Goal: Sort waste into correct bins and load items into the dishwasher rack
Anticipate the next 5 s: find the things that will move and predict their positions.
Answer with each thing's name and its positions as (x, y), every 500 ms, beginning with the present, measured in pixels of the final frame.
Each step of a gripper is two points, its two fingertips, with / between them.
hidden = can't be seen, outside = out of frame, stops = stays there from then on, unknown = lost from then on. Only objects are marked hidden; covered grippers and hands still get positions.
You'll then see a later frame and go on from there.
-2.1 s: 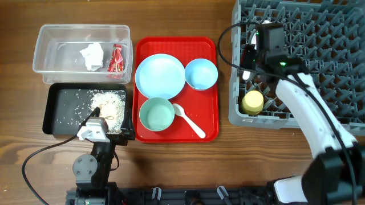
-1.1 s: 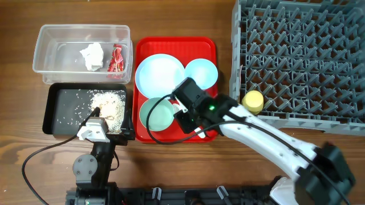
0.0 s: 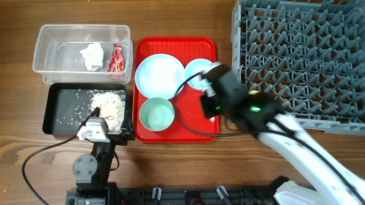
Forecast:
white plastic spoon: (212, 100) (226, 85) (240, 70) (245, 64) (245, 64) (245, 64) (245, 64) (245, 64) hidden (245, 64) (245, 64)
green bowl: (157, 114) (157, 114) (157, 114) (157, 114) (171, 107) (236, 72) (295, 52) (287, 61) (272, 73) (267, 77) (266, 77)
robot's right gripper: (208, 94)/(210, 93) (253, 60)/(255, 61) (201, 82)/(213, 82) (169, 110)/(178, 110) (179, 114)/(179, 114) (274, 75)/(274, 75) (312, 61)/(312, 61) (289, 68)/(292, 68) (249, 75)/(265, 74) (203, 88)/(215, 92) (207, 92)/(210, 94)

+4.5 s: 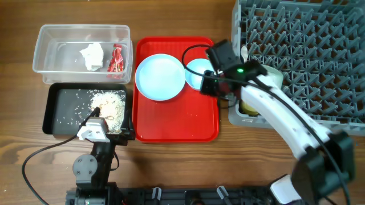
light blue bowl: (201, 74) (201, 74) (201, 73) (201, 71) (205, 63) (224, 55) (263, 51) (298, 41) (298, 36) (278, 39) (263, 38)
robot's right gripper: (203, 88)/(215, 92) (207, 92)/(210, 94) (209, 79)/(222, 85) (210, 85)/(216, 88) (217, 80)/(218, 80) (248, 59)/(248, 59) (285, 62)/(286, 62) (325, 43)/(326, 43) (314, 36)/(314, 36) (283, 39)/(283, 39) (271, 35)/(271, 35)

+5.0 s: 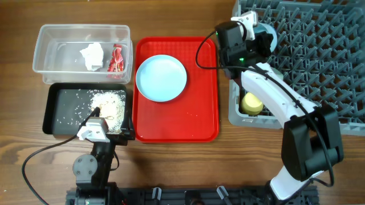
light blue bowl: (263, 38) (295, 28) (278, 35) (261, 50) (261, 50) (261, 50) (261, 50) (261, 50) hidden (261, 50) (261, 50)
light blue plate: (161, 78) (161, 78) (161, 78) (161, 78) (161, 78) (162, 83) (175, 72) (225, 50) (289, 43) (316, 35) (319, 38)
robot's right gripper: (271, 35)/(271, 35) (301, 28)/(301, 28) (280, 37)/(281, 37) (238, 41)/(254, 32) (171, 85)/(186, 84) (182, 94)/(186, 96) (197, 72)/(197, 72) (258, 59)/(258, 60) (323, 58)/(323, 58) (338, 56)/(338, 57) (340, 56)/(340, 56)

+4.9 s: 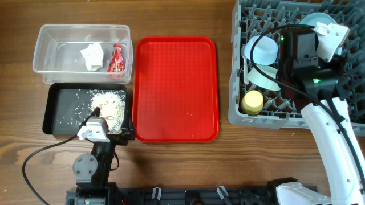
light blue plate: (318, 39) (321, 35) (314, 48) (308, 62) (304, 69) stops
robot's right gripper: (339, 58)/(340, 58) (340, 52)/(340, 52) (330, 53)/(331, 53) (283, 55)/(299, 51) (223, 68)/(245, 62) (210, 84)/(241, 81) (253, 86)/(294, 73) (246, 106)/(279, 97) (240, 111)/(269, 104) stops

